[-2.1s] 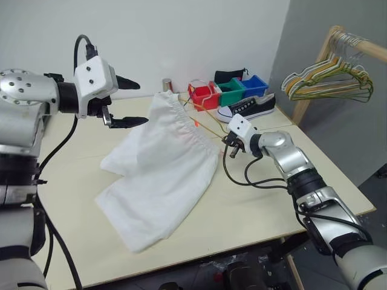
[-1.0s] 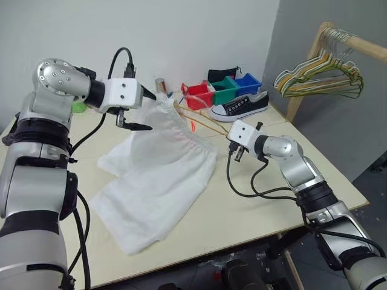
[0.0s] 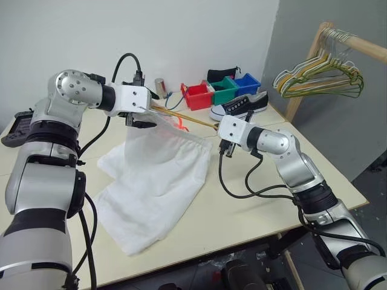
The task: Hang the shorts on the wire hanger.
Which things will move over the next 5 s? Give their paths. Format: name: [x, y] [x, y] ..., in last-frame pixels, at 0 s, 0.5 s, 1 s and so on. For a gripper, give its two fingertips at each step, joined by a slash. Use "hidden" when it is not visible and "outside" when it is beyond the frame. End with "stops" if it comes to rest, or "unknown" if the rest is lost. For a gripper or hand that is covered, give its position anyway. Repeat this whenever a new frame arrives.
white shorts with orange drawstring: [153, 178] [152, 179] [151, 180] [148, 190] [146, 193] [147, 192] [148, 192] [148, 193] [153, 197] [156, 199] [184, 181]
yellow wire hanger: [179, 115] [178, 117] [177, 119] [181, 151] [155, 135] [155, 134] [155, 134] [153, 137] [149, 152] [151, 159] [172, 149]
left gripper: [160, 98]/[157, 125] [160, 105]/[158, 122] [160, 112]/[158, 119] [167, 149]/[167, 152] [145, 147]/[145, 150] [143, 148]/[143, 150] [143, 148]/[143, 150] [141, 150]/[141, 152] [136, 164]/[136, 166] [134, 170]/[134, 172] [152, 157]/[151, 161]
right gripper: [216, 126]/[215, 128] [215, 127]/[214, 130] [215, 129]/[213, 132] [229, 139]/[226, 163] [230, 163]/[221, 178] [204, 162]/[200, 166] [200, 160]/[199, 161] [203, 157]/[202, 158] [209, 153]/[209, 155] [212, 154]/[212, 156] [196, 141]/[195, 144]

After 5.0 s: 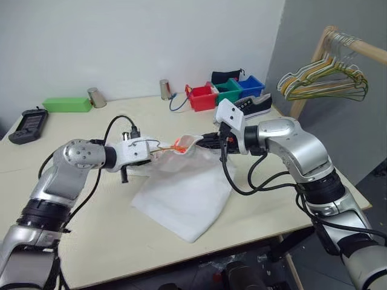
white shorts with orange drawstring: [184, 181] [189, 180] [192, 180] [194, 180] [196, 180] [198, 180] [198, 179] [200, 171] [232, 171] [282, 163] [327, 148]
yellow wire hanger: [172, 149] [180, 147] [185, 147] [188, 148] [192, 148] [195, 148] [200, 144] [220, 132] [268, 138] [327, 139] [369, 112]
left gripper: [152, 157]/[151, 161] [160, 152]/[160, 155] [164, 152]/[163, 155] [167, 151]/[167, 154] [172, 148]/[171, 155] [177, 141]/[175, 156] [162, 126]/[166, 156] [123, 113]/[138, 141] [203, 126]/[216, 155] [242, 115]/[256, 146] [265, 101]/[281, 134]
right gripper: [196, 141]/[195, 144] [202, 131]/[199, 146] [210, 132]/[208, 149] [217, 135]/[216, 149] [222, 139]/[221, 148] [225, 145]/[224, 148] [233, 147]/[232, 150] [244, 158]/[243, 160] [276, 173]/[275, 175] [320, 173]/[318, 175] [360, 152]/[359, 155]

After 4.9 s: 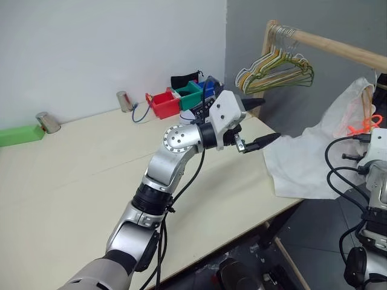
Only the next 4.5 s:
white shorts with orange drawstring: [327, 149] [330, 144] [332, 141] [327, 142] [322, 143] [318, 144] [315, 145] [314, 146] [324, 149] [339, 153]
yellow wire hanger: [368, 114] [374, 105] [373, 100] [362, 104] [352, 105] [349, 106] [347, 107] [346, 108] [355, 113] [369, 121]
left gripper: [265, 101]/[281, 134] [265, 101]/[281, 134] [264, 101]/[280, 134] [263, 101]/[279, 133] [261, 101]/[277, 133] [250, 103]/[266, 133] [237, 105]/[253, 134] [226, 106]/[243, 134] [186, 124]/[209, 141] [134, 151]/[166, 151]
right gripper: [359, 154]/[357, 156] [366, 144]/[364, 147] [365, 138]/[363, 140] [355, 139]/[353, 141] [348, 135]/[346, 137] [341, 129]/[331, 132] [335, 124]/[314, 127] [333, 111]/[302, 113] [305, 111]/[271, 112] [261, 127]/[231, 129]

